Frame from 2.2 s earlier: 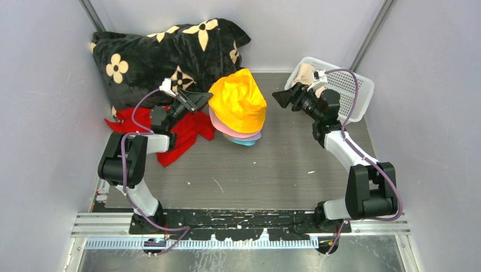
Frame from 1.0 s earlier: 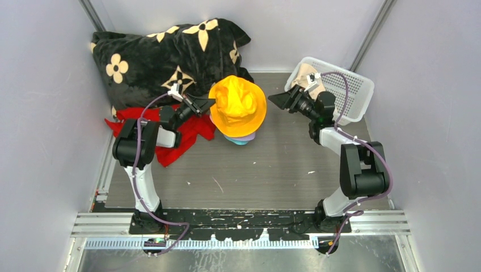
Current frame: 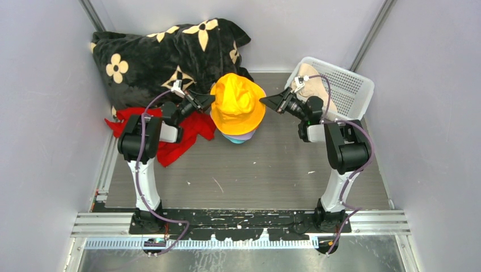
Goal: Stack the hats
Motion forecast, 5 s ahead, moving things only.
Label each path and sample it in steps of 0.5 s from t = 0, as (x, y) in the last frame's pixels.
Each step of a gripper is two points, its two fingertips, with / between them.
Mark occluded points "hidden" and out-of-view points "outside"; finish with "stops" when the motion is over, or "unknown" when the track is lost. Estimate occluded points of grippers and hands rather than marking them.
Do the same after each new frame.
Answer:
robot's left gripper: (217, 96)/(217, 96) (215, 99)/(215, 99) (215, 100)/(215, 99) (214, 104)/(214, 104) (214, 106)/(214, 106) (213, 108)/(213, 108) (214, 105)/(214, 105) (213, 108)/(213, 108) (213, 107)/(213, 107) (201, 121)/(202, 119) (175, 104)/(188, 96)
robot's right gripper: (260, 99)/(261, 100) (263, 100)/(263, 100) (263, 101)/(263, 101) (263, 101)/(263, 102) (262, 101)/(263, 101) (262, 101)/(262, 101) (262, 101)/(262, 101) (261, 101)/(261, 101) (261, 100)/(261, 101) (278, 104)/(280, 108) (300, 64)/(313, 68)

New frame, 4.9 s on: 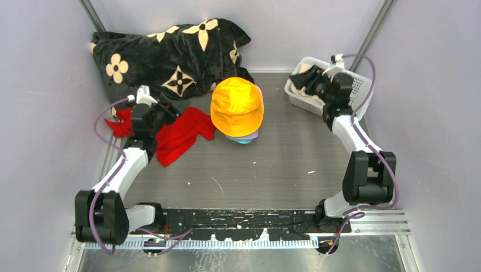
beige bucket hat: (312, 89) (312, 89) (312, 89) hidden (304, 41) (307, 47) (286, 62) (273, 76) (271, 79) (262, 79) (260, 78)
robot's left gripper: (180, 109)/(189, 101) (183, 107)/(198, 100) (186, 112)/(202, 106) (185, 115)/(201, 109) (186, 112)/(199, 106) (195, 95)/(204, 91) (224, 78)/(227, 76) (253, 79)/(256, 79) (254, 81)/(254, 81) (245, 78)/(245, 78) (239, 79)/(239, 79)
robot's right gripper: (291, 77)/(300, 80) (301, 74)/(318, 78) (294, 83)/(309, 86) (297, 91)/(298, 91) (313, 50)/(314, 50) (314, 19)/(314, 19) (295, 40)/(295, 40) (279, 56)/(279, 55) (281, 57)/(281, 57) (280, 56)/(281, 56) (271, 60)/(272, 60)

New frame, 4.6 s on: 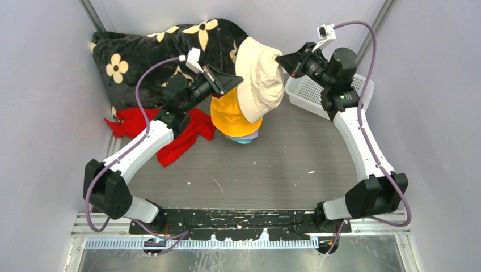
beige bucket hat: (259, 79) (261, 77) (255, 80) (240, 89) (235, 98) (235, 102) stops
robot's left gripper: (241, 78)/(242, 77) (241, 80)/(241, 80) (241, 82)/(242, 82) (218, 89)/(218, 89) (207, 94)/(207, 94) (208, 99)/(208, 99) stops
robot's right gripper: (277, 58)/(277, 58) (272, 59)/(272, 59) (272, 55)/(272, 55) (255, 66)/(255, 66) (241, 73)/(242, 72) (249, 67)/(260, 64) (269, 91)/(278, 92) (266, 101)/(270, 103) (263, 104)/(263, 107) (257, 104)/(257, 107) (257, 104)/(257, 104)

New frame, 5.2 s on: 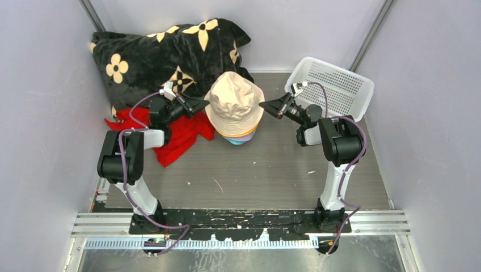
yellow bucket hat: (237, 107) (239, 108) (238, 109) (239, 109) (240, 110) (243, 111) stops
beige bucket hat: (234, 104) (238, 104) (238, 106) (239, 106) (240, 106) (243, 108) (248, 108) stops
robot's left gripper: (208, 102)/(208, 102) (208, 101)/(208, 101) (213, 104)/(213, 104) (215, 106)/(215, 106) (219, 111)/(219, 111) (228, 120)/(228, 120) (239, 131)/(239, 131) (209, 127)/(216, 123) (204, 105)/(212, 101) (217, 94)/(224, 92) (223, 92)/(224, 92)
robot's right gripper: (260, 103)/(260, 104) (269, 101)/(269, 101) (264, 105)/(264, 105) (263, 105)/(263, 106) (263, 103)/(263, 103) (262, 94)/(261, 94) (261, 82)/(260, 84) (285, 71)/(284, 73) (286, 84)/(285, 86) (284, 99)/(285, 101) (284, 100)/(284, 101)

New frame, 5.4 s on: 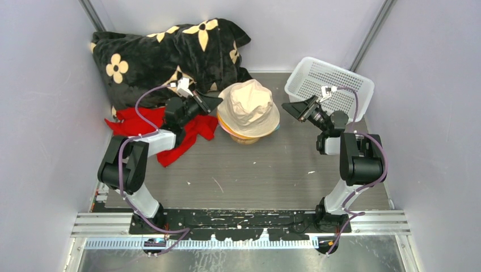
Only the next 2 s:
robot's left gripper: (221, 99)/(221, 99) (220, 101)/(221, 101) (221, 104)/(222, 104) (214, 106)/(217, 104) (172, 119)/(189, 108)
robot's right gripper: (282, 104)/(283, 106) (270, 110)/(273, 112) (266, 109)/(270, 110) (270, 106)/(278, 108) (316, 98)/(333, 111)

